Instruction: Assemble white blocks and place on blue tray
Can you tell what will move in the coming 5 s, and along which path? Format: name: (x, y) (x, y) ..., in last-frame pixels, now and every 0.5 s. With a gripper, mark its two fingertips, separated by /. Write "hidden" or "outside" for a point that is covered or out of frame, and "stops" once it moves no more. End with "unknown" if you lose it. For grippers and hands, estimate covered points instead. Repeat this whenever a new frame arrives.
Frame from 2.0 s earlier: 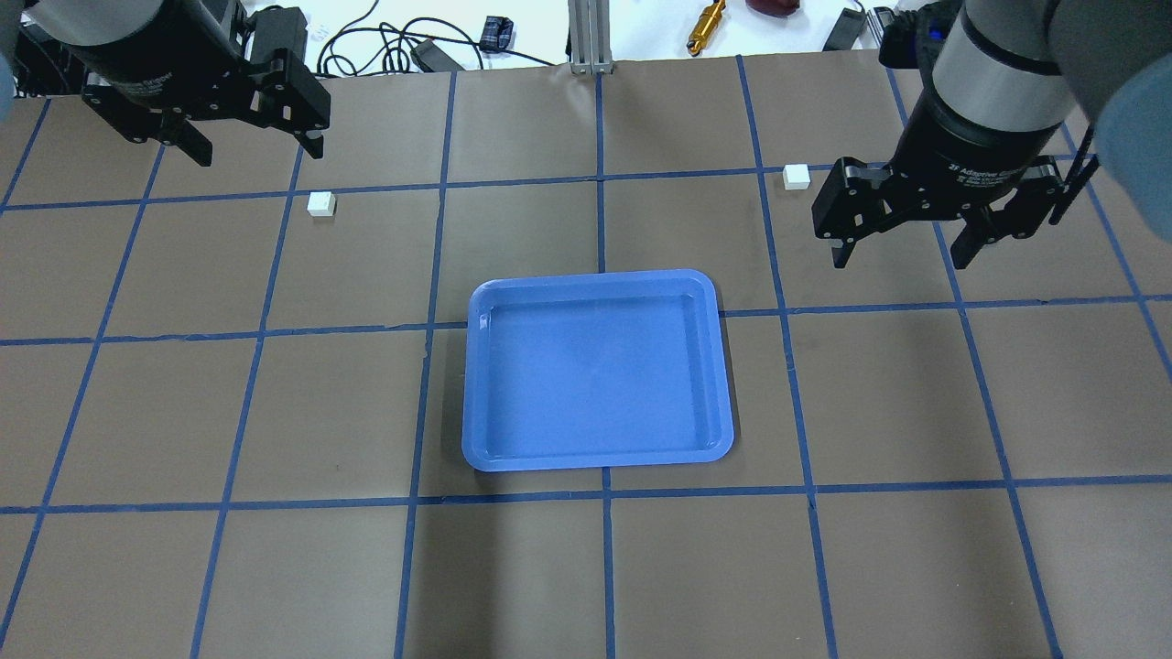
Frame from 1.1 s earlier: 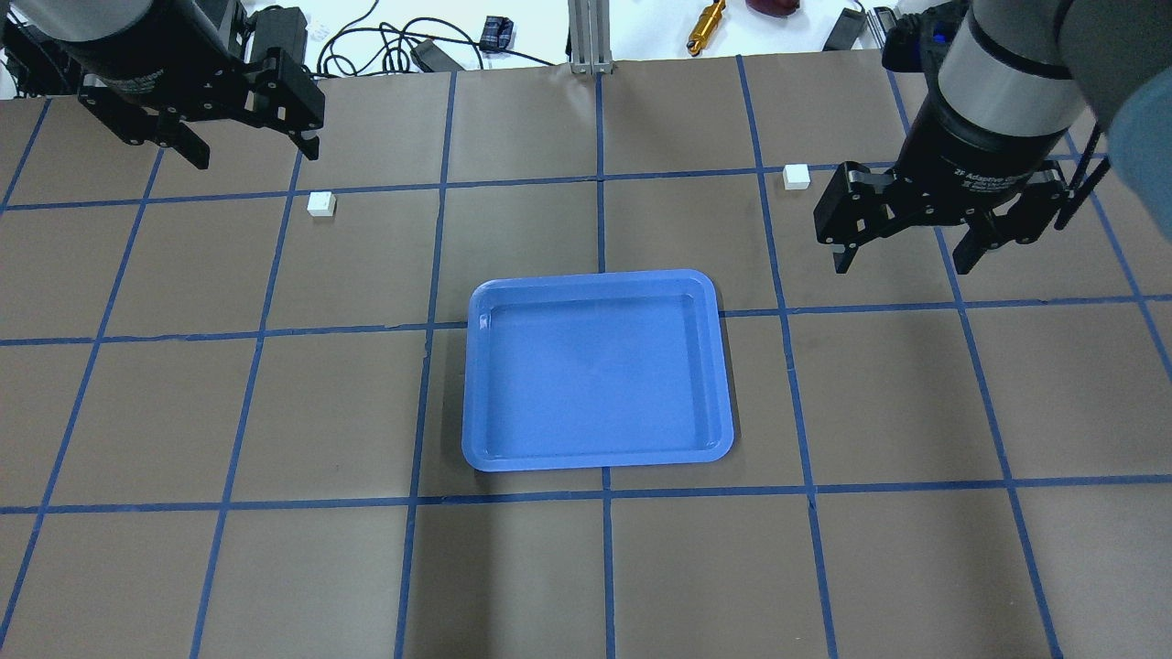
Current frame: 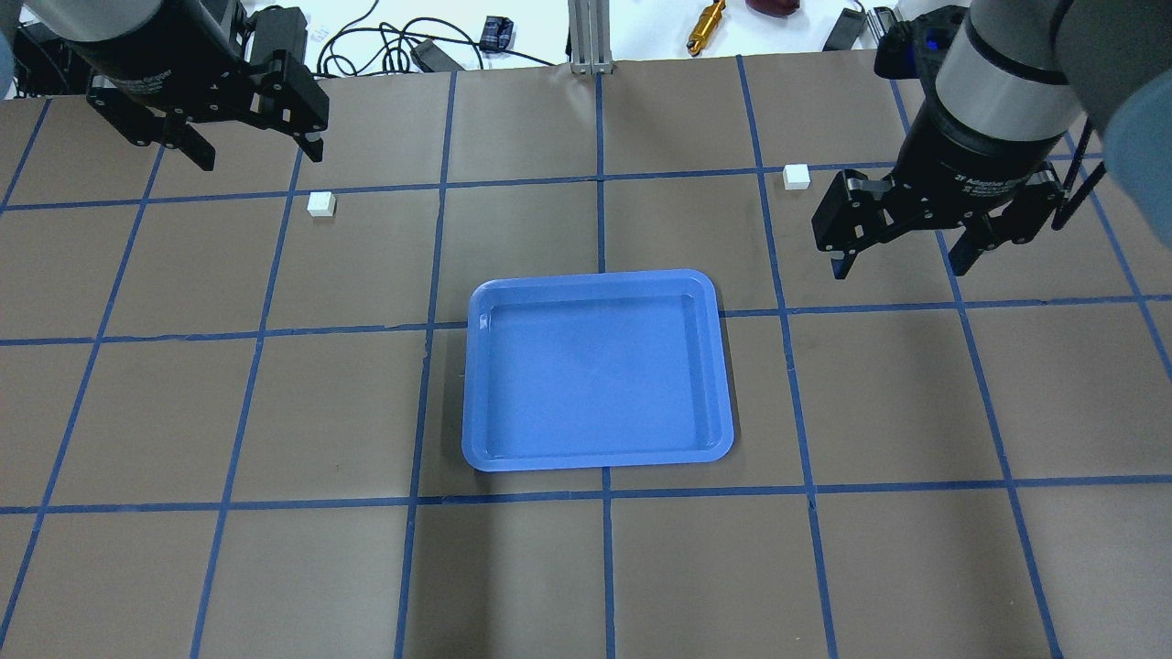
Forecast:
robot's left gripper: (218, 163)/(316, 155) (217, 167)/(315, 162) (217, 160)/(314, 155) (222, 170)/(311, 161) (255, 177)/(329, 168) (261, 203)/(325, 192) (278, 202)/(338, 198) (286, 198)/(342, 194) (295, 207)/(347, 205) (304, 205)/(342, 206) (312, 200)/(332, 201)
robot's right gripper: (840, 271)/(947, 268) (845, 271)/(951, 267) (843, 270)/(950, 266) (842, 270)/(948, 266) (836, 259)/(940, 253) (831, 199)/(910, 181) (836, 171)/(889, 133) (841, 164)/(876, 123) (838, 171)/(864, 130) (832, 175)/(843, 128) (817, 177)/(826, 130)

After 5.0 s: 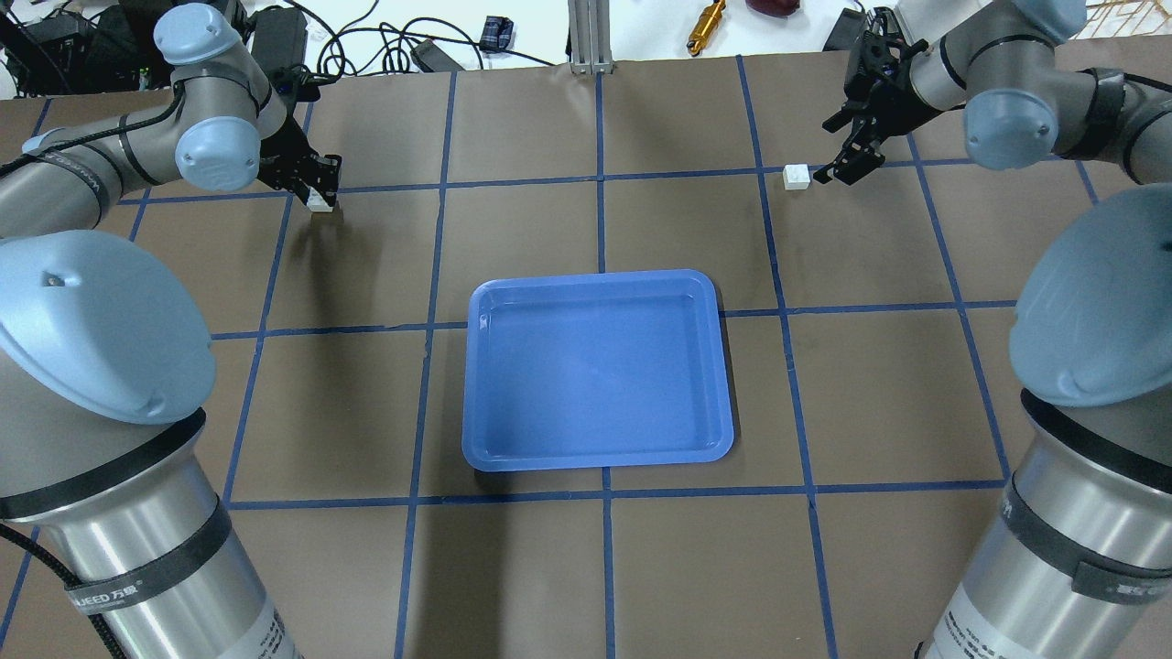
small white block: (320, 200) (361, 202) (421, 214) (480, 225) (540, 276) (566, 320) (573, 344) (573, 353) (571, 359) stops
small white block: (795, 178) (795, 178) (795, 178) (795, 178) (795, 178) (795, 178) (795, 178) (790, 164) (786, 148) (753, 183) (731, 234)
robot's left gripper: (312, 200)/(332, 201) (318, 187)/(339, 185) (377, 190)/(400, 187) (467, 226)/(492, 222) (538, 284)/(564, 279) (556, 330)/(582, 327) (562, 348)/(587, 345) (562, 358)/(587, 355) (559, 362)/(590, 358) (542, 357)/(606, 348) (507, 329)/(571, 318)
robot's right gripper: (817, 177)/(826, 130) (806, 190)/(812, 145) (809, 199)/(806, 155) (811, 198)/(805, 154) (810, 197)/(804, 153) (806, 197)/(800, 155) (800, 192)/(796, 165) (799, 181)/(797, 164) (788, 163)/(786, 145) (757, 196)/(754, 176) (734, 251)/(731, 229)

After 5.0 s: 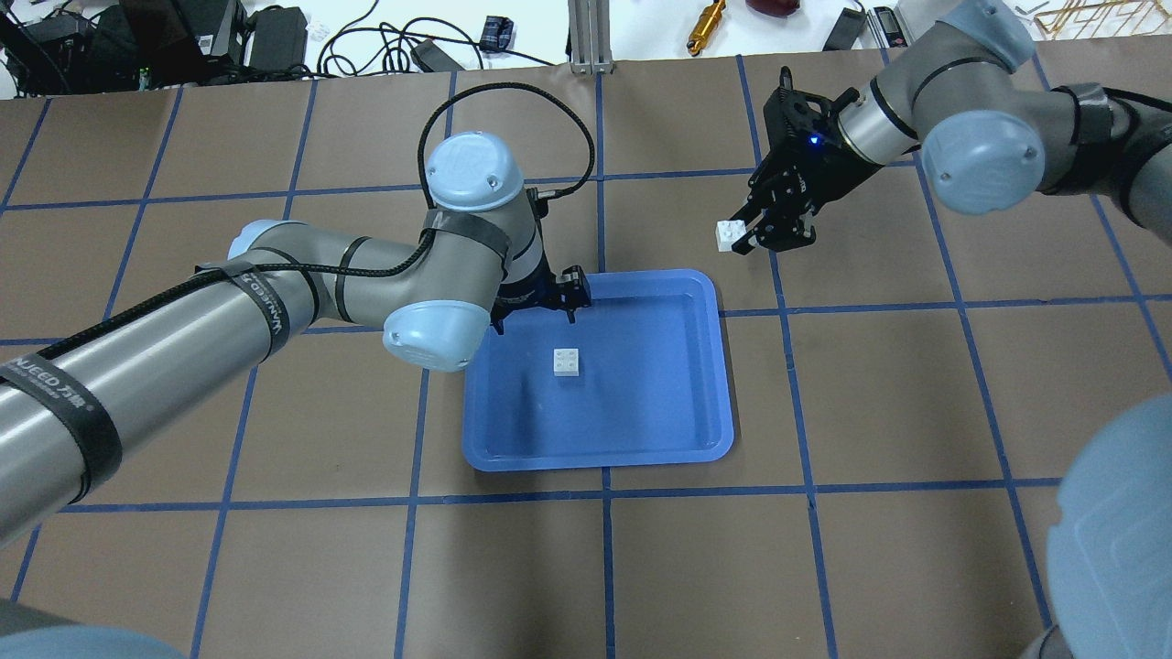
small white block: (731, 234) (691, 276) (651, 317) (623, 343) (610, 348) (602, 351) (601, 351) (599, 352) (593, 354) stops
robot's left gripper: (507, 329)/(571, 318) (509, 345)/(562, 335) (525, 353)/(545, 351) (533, 359)/(541, 358) (535, 361)/(542, 360) (539, 365)/(546, 364) stops
robot's right gripper: (734, 251)/(731, 229) (682, 309)/(681, 285) (644, 345)/(644, 321) (625, 359)/(625, 335) (615, 363)/(615, 339) (604, 364)/(604, 341) (603, 365)/(603, 341) (602, 365)/(602, 341) (596, 367)/(597, 344) (594, 369)/(596, 346) (589, 375)/(592, 348)

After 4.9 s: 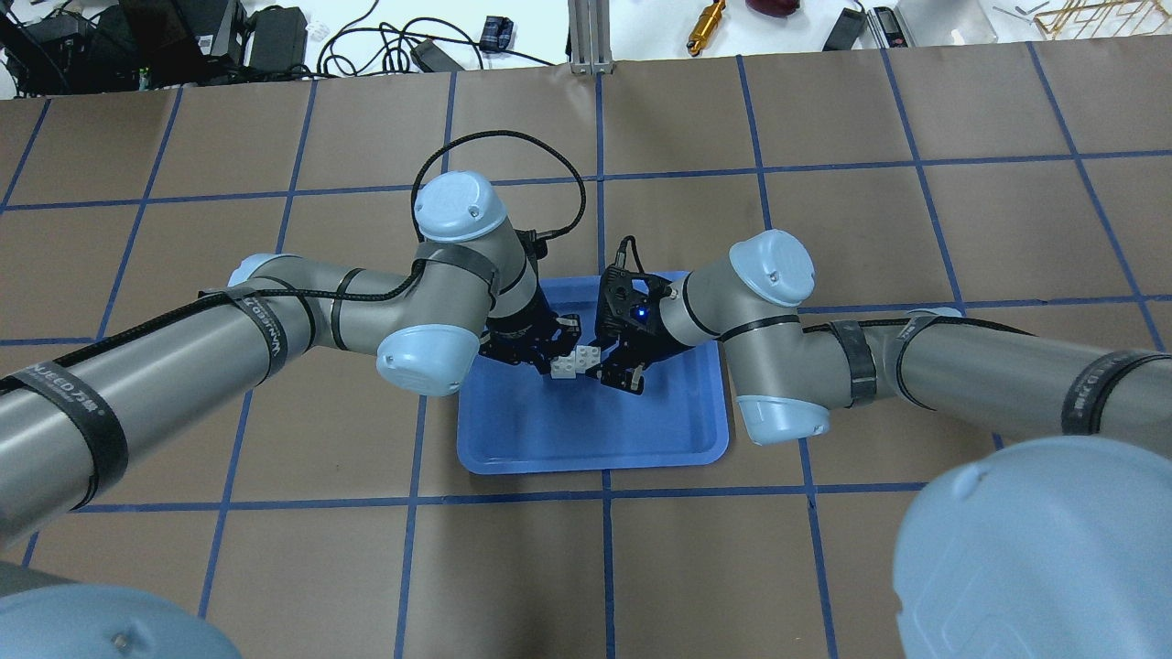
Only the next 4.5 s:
robot's left gripper: (545, 368)/(552, 367) (545, 368)/(552, 367) (545, 364)/(552, 363) (536, 348)/(543, 346) (481, 317)/(493, 314) (387, 270)/(401, 267) (339, 222)/(357, 219) (299, 203)/(352, 195) (272, 191)/(361, 179) (265, 188)/(357, 177)
robot's right gripper: (589, 373)/(592, 349) (592, 385)/(598, 331) (595, 369)/(604, 310) (603, 330)/(622, 273) (656, 252)/(696, 211) (768, 213)/(841, 195) (807, 239)/(901, 242) (805, 246)/(900, 255) (818, 252)/(916, 264) (835, 245)/(938, 259)

